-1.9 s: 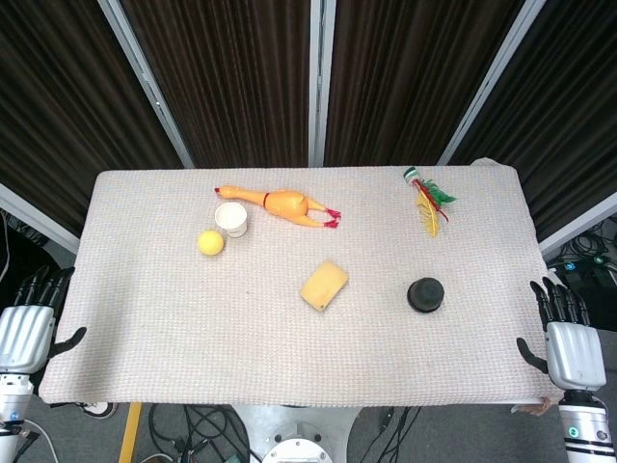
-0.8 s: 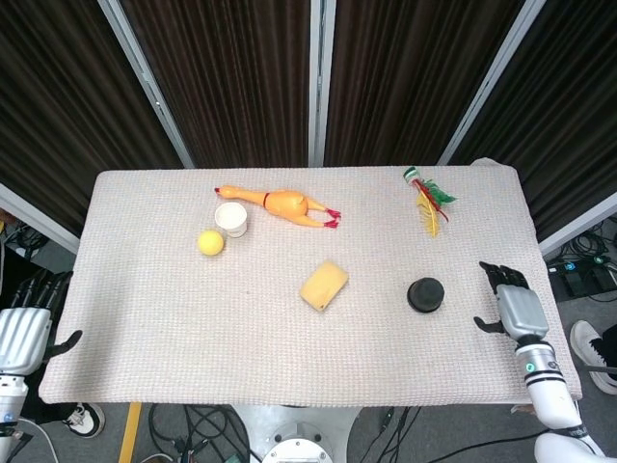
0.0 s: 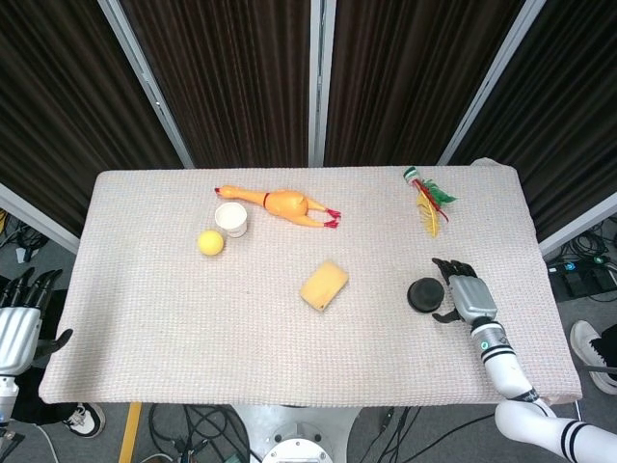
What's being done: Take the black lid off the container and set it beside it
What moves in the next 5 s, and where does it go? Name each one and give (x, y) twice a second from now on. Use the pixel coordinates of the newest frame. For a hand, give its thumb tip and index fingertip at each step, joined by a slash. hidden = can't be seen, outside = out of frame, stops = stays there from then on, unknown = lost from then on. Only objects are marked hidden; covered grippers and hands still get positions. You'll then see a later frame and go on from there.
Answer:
black cup-shaped lid: (426, 293) (426, 293) (426, 293) (426, 292) (424, 280) (418, 245) (424, 247) (427, 221) (403, 276) (411, 231) (408, 279)
black round base with white dice: (425, 296) (425, 296) (425, 296) (425, 294) (423, 282) (417, 247) (423, 249) (425, 223) (402, 277) (410, 233) (407, 280)
left robot hand: (71, 331)/(62, 270) (68, 333)/(59, 272) (68, 334)/(57, 274) (67, 335)/(57, 275) (67, 335)/(57, 276) (71, 336)/(62, 276) (74, 337)/(66, 278) (79, 335)/(72, 275) (82, 337)/(76, 277) stops
right robot hand: (433, 314)/(433, 258) (426, 318)/(424, 264) (423, 315)/(421, 262) (422, 311)/(423, 258) (420, 299)/(420, 254) (413, 267)/(414, 220) (420, 268)/(420, 225) (416, 246)/(425, 194) (405, 294)/(394, 255) (406, 256)/(405, 208) (410, 297)/(399, 258)

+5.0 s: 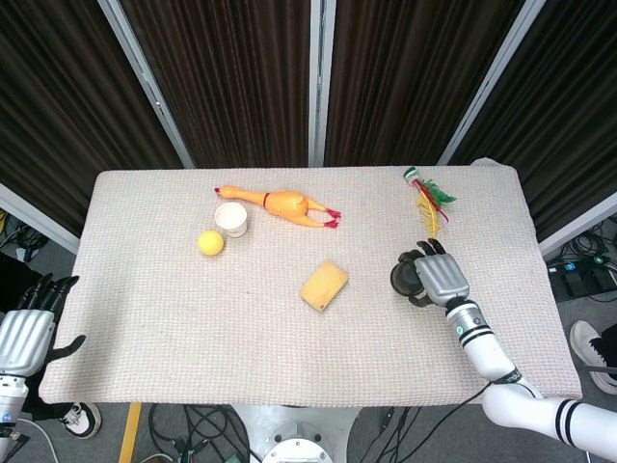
black cup-shaped lid: (408, 279) (428, 217) (400, 261) (401, 272) (425, 248) (386, 282) (414, 286) (413, 291) (413, 291) (413, 291) (417, 282)
black round base with white dice: (407, 280) (426, 219) (398, 263) (400, 274) (424, 250) (385, 284) (413, 287) stops
right robot hand: (410, 297)/(399, 258) (418, 242)/(427, 190) (399, 283)/(393, 239) (403, 292)/(391, 252) (426, 268)/(417, 229) (389, 301)/(375, 264) (416, 304)/(405, 265) (415, 310)/(401, 259) (417, 309)/(403, 261) (419, 307)/(406, 265) (422, 298)/(413, 260)

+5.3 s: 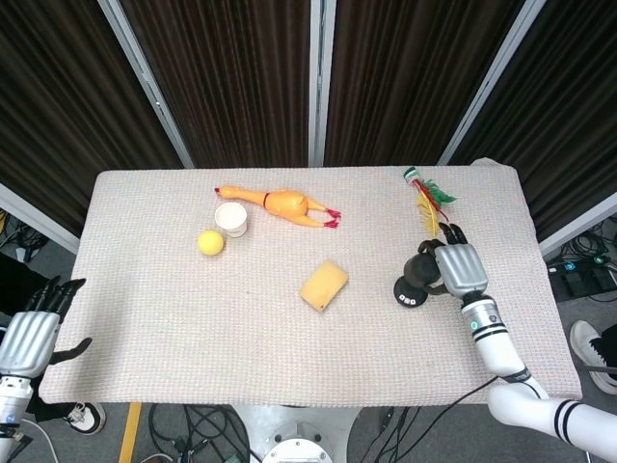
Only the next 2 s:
black cup-shaped lid: (422, 270) (459, 283) (462, 292) stops
left robot hand: (91, 339)/(85, 280) (94, 338)/(90, 278) (93, 338)/(88, 278) (88, 334)/(82, 274) (83, 332)/(74, 272)
right robot hand: (426, 287)/(419, 250) (460, 299)/(459, 261) (465, 306)/(461, 263) (476, 305)/(472, 241) (508, 311)/(523, 245)

